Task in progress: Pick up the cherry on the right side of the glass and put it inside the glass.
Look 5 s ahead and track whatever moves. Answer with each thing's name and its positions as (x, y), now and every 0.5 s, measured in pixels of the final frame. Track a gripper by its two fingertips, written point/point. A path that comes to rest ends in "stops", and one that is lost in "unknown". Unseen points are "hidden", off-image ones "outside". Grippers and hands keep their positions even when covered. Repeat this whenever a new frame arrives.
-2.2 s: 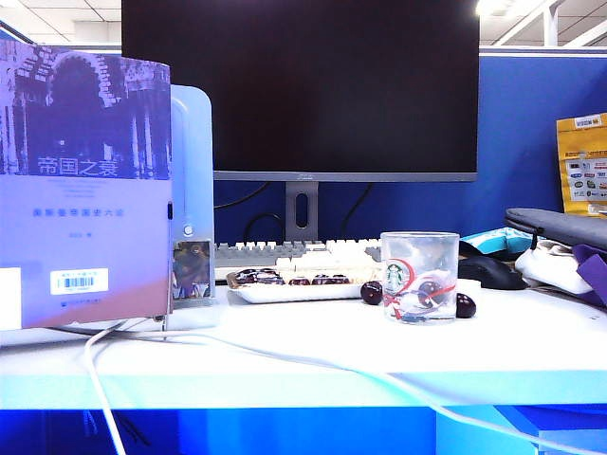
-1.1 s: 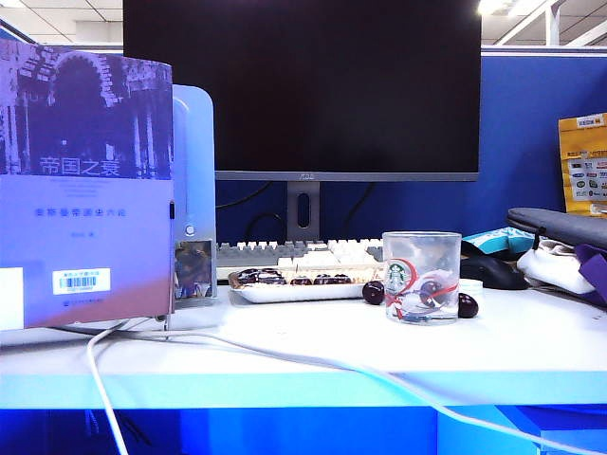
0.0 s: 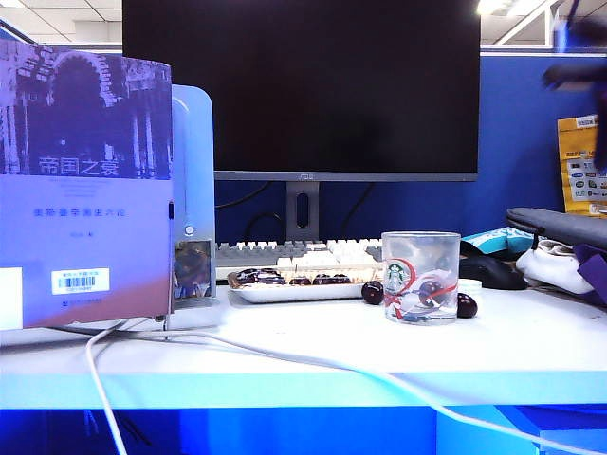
clear Starbucks glass: (422, 278) (422, 278) (422, 278) (422, 278) (418, 278) (392, 279) (369, 280) (362, 280) (357, 281) stops
dark cherry: (432, 294) (432, 294) (432, 294) (432, 294) (429, 294) (406, 295) (386, 296) (380, 298) (375, 299) stops
robot's right gripper: outside (524, 237)/(525, 238) (478, 222)/(479, 223) (475, 231)/(476, 232) (461, 242)/(462, 243) (439, 244)/(440, 245) (406, 253)/(407, 254) (443, 269)/(459, 276) (453, 275)/(494, 287) (453, 281)/(494, 292) (454, 298)/(495, 309)

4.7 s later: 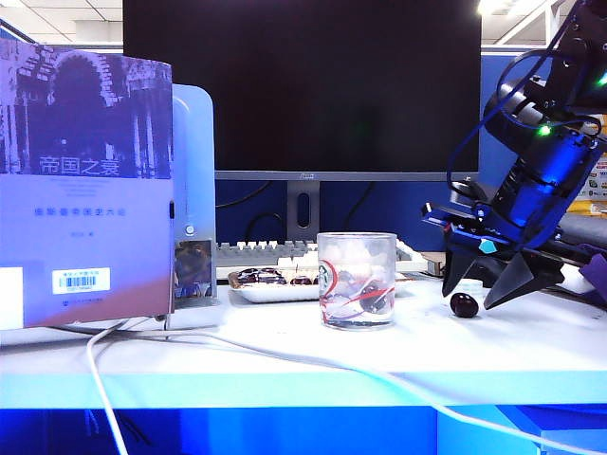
dark cherry: (464, 305) (464, 305) (464, 305) (465, 305) (465, 304) (439, 212) (397, 178) (369, 169) (364, 195) (359, 268) (355, 303)
robot's right gripper: (455, 295)/(496, 306) (450, 300)/(490, 310) (452, 302)/(492, 313) (459, 307)/(492, 315) (465, 308)/(487, 314) (438, 216)/(457, 222) (383, 162)/(397, 176) (355, 167)/(369, 182) (360, 199)/(376, 209) (355, 203)/(379, 217) (354, 187)/(357, 189)

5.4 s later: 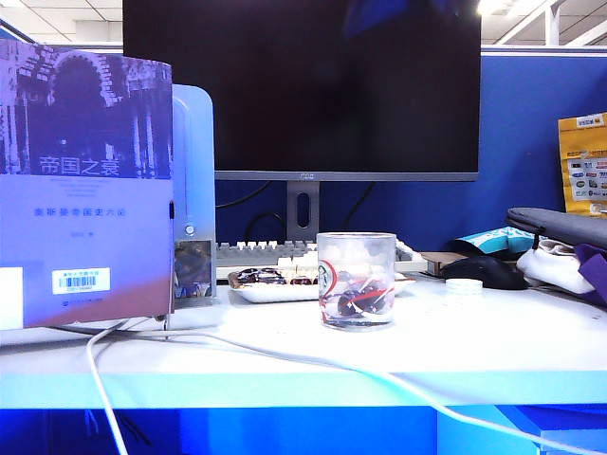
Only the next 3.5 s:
robot's right gripper: (352, 42)/(353, 43) outside outside outside outside outside outside outside

